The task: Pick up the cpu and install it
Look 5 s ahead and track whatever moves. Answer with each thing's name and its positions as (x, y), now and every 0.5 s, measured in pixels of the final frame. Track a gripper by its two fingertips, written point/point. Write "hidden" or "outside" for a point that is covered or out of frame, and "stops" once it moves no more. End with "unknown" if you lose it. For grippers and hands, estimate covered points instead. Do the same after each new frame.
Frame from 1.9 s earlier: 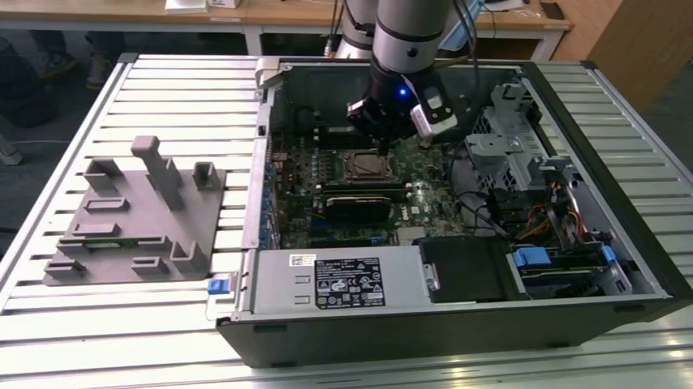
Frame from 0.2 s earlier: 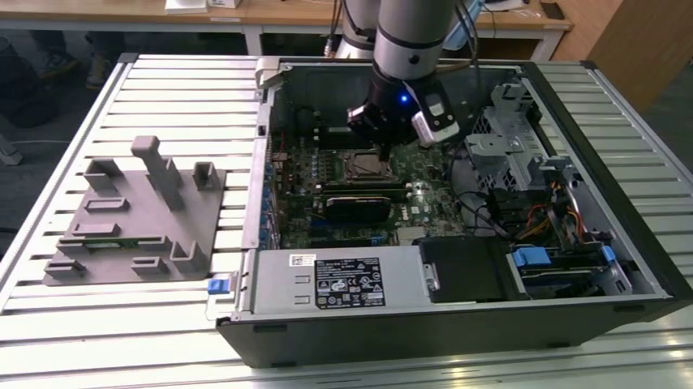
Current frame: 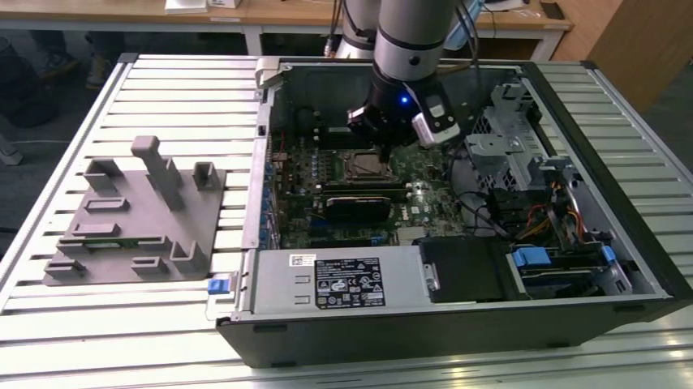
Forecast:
gripper: (383, 161)/(383, 161) (382, 162)/(382, 162) (382, 164)/(382, 164) (383, 167)/(382, 167) (380, 168)/(379, 168) (379, 169)/(379, 169) (379, 170)/(379, 170) (379, 171)/(379, 171) (378, 173)/(378, 173) (377, 174)/(376, 174) (373, 174)/(372, 174)

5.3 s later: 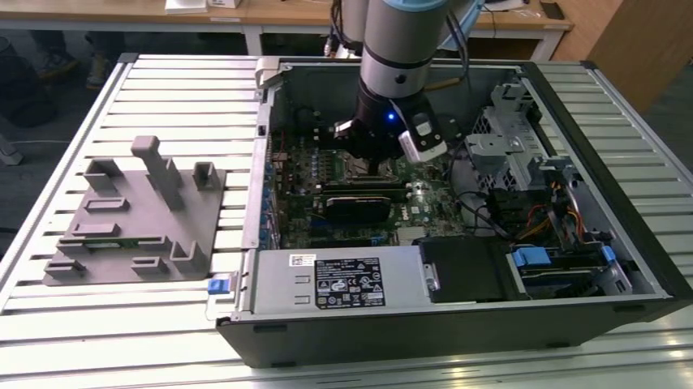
gripper: (372, 173)/(371, 173) (369, 173)/(369, 173) (369, 173)/(368, 173) (368, 174)/(368, 174) (368, 174)/(368, 174) (368, 175)/(368, 175) (364, 175)/(363, 175) (361, 172)/(361, 172) (360, 175)/(360, 175) stops

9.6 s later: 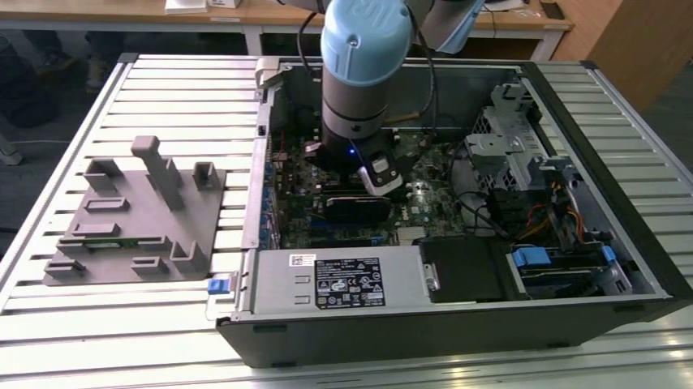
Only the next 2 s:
gripper: (345, 178)/(344, 178) (344, 176)/(344, 176) (345, 169)/(344, 169) (345, 165)/(344, 165) (345, 160)/(345, 160)

